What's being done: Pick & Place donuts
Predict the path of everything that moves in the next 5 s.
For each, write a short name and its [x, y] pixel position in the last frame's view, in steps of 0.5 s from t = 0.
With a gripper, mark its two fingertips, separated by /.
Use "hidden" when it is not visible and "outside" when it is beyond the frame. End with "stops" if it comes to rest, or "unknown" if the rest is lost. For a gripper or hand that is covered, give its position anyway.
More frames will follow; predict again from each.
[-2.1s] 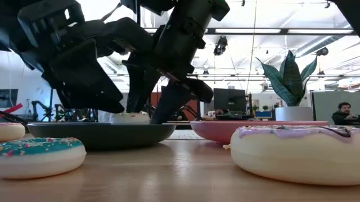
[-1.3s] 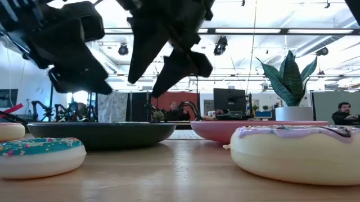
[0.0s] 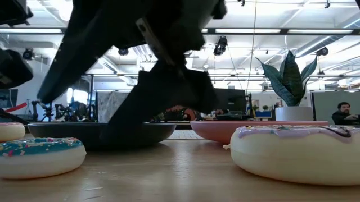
small blue frosted donut: [33, 158] [33, 158] [67, 153] [101, 149] [99, 154] [99, 154] [114, 153] [116, 142] [112, 143] [111, 149] [112, 153]
robot's left gripper: outside outside outside [88, 155]/[78, 156] [72, 145]/[59, 143] [81, 143]/[71, 141] [87, 145]/[79, 142] [64, 121]/[53, 112] [56, 111]/[45, 100] [69, 72]/[63, 61] [73, 64]/[68, 53]
robot's right gripper: [42, 99]/[99, 136] [36, 100]/[94, 128] [60, 117]/[95, 122] [96, 142]/[122, 140] [63, 99]/[101, 110] [41, 112]/[84, 120] [53, 140]/[89, 139] [95, 116]/[126, 124] [103, 126]/[130, 132] [106, 118]/[133, 129] [105, 143]/[131, 147]

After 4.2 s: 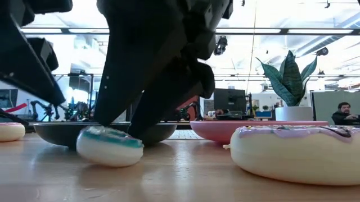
small blue frosted donut: [110, 146] [112, 151] [111, 153] [93, 122] [91, 93] hidden hidden hidden hidden hidden hidden
robot's left gripper: [58, 98]/[49, 88] [71, 66]/[66, 55] [72, 65]/[68, 55] [74, 16]/[72, 0] outside [69, 1]/outside [59, 24]/[59, 13] [80, 94]/[80, 94] [88, 120]/[88, 120] [91, 137]/[91, 137] [99, 136]/[99, 136]
robot's right gripper: [102, 123]/[131, 134] [108, 119]/[134, 128] [109, 164]/[133, 163] [92, 117]/[93, 118] [98, 108]/[99, 109] [92, 111]/[109, 116] [102, 84]/[119, 91] [149, 38]/[160, 46] [164, 41]/[175, 48] [167, 39]/[177, 45] [171, 44]/[179, 49]

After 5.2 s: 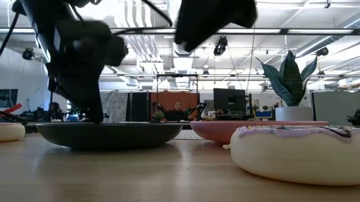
small red frosted donut: hidden hidden hidden hidden hidden hidden [144, 75] [79, 103] [83, 123] hidden hidden
robot's left gripper: [101, 121]/[101, 121] [103, 65]/[103, 65] [104, 62]/[104, 62] [98, 42]/[98, 42] [105, 39]/[105, 39] [93, 55]/[93, 55] [80, 43]/[80, 43] [70, 44]/[70, 44] [69, 42]/[69, 42] [68, 44]/[68, 44] [98, 72]/[98, 72]
robot's right gripper: [179, 44]/[187, 50] outside outside outside outside outside [146, 80]/[146, 80] [84, 105]/[85, 105] [84, 114]/[99, 120] [113, 93]/[129, 98] [179, 65]/[190, 67]

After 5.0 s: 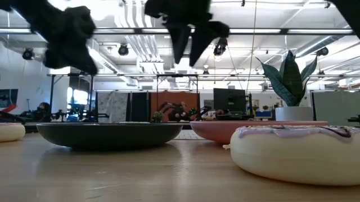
large pale green donut: [135, 128] [135, 128] [136, 128] [158, 117] [193, 98] [216, 97] [220, 123] stops
large purple frosted donut: [307, 155] [307, 155] [307, 155] [307, 155] [307, 155] [307, 155] [307, 155] [307, 155] [306, 153] [307, 148] [305, 148]
robot's left gripper: [98, 72]/[98, 72] [114, 104]/[120, 99] [127, 126]/[134, 123] [134, 129]/[135, 129] [177, 80]/[177, 80] [226, 102]/[226, 101] [209, 113]/[213, 108] [173, 66]/[175, 60] [132, 72]/[134, 65] [122, 67]/[123, 58] [120, 65]/[120, 56]
robot's right gripper: [179, 65]/[190, 67] [215, 59]/[228, 62] [223, 66]/[236, 68] [227, 70]/[238, 72] [250, 53]/[258, 55] [273, 52]/[282, 55] [276, 54]/[285, 57] [289, 58]/[300, 67] [300, 82]/[324, 100] [304, 142]/[342, 149] [310, 164]/[341, 167]

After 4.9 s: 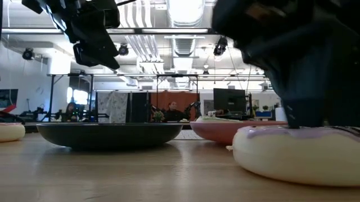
large purple frosted donut: [309, 155] [290, 124] [283, 124] [277, 123] stops
large pink frosted donut: [1, 132] [1, 132] [1, 132] [1, 132] [1, 132] [1, 132] [1, 132] [1, 132] [0, 132] [9, 126] [52, 97]
robot's left gripper: [119, 65]/[119, 55] [117, 69]/[117, 61] [91, 85]/[92, 79] [25, 86]/[23, 80] outside outside outside [13, 115]/[7, 118] outside outside outside
robot's right gripper: [303, 153]/[339, 158] [278, 90]/[280, 91] [274, 106]/[279, 108] [258, 105]/[273, 107] [241, 93]/[256, 96] [234, 88]/[252, 93] [235, 88]/[254, 94] [235, 89]/[254, 94] [235, 89]/[253, 94] [236, 89]/[253, 94] [226, 72]/[241, 79]

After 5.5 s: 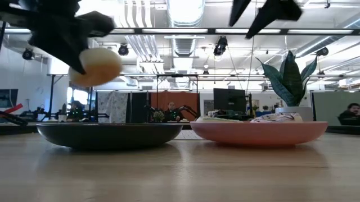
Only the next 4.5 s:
large pink frosted donut: [96, 67] [173, 71] [272, 91] [261, 117] [257, 110] [251, 94] [251, 85] [256, 93] [252, 101] [255, 98]
pink plate: [259, 133] [259, 133] [259, 133] [253, 133] stops
robot's left gripper: [90, 71]/[89, 71] [168, 70]/[168, 70] [274, 95]/[274, 95] [264, 120]/[266, 121] [257, 117]/[266, 119] [252, 100]/[260, 101] [252, 84]/[256, 87] [251, 101]/[256, 107] [252, 105]/[257, 110] [257, 98]/[263, 102]
robot's right gripper: [230, 29]/[245, 39] [298, 13]/[317, 22] outside/[337, 10] [327, 5]/[338, 16] [325, 7]/[335, 17] [325, 7]/[334, 18] [340, 32]/[350, 45] [297, 26]/[304, 49] [280, 48]/[288, 70] [272, 56]/[278, 73]

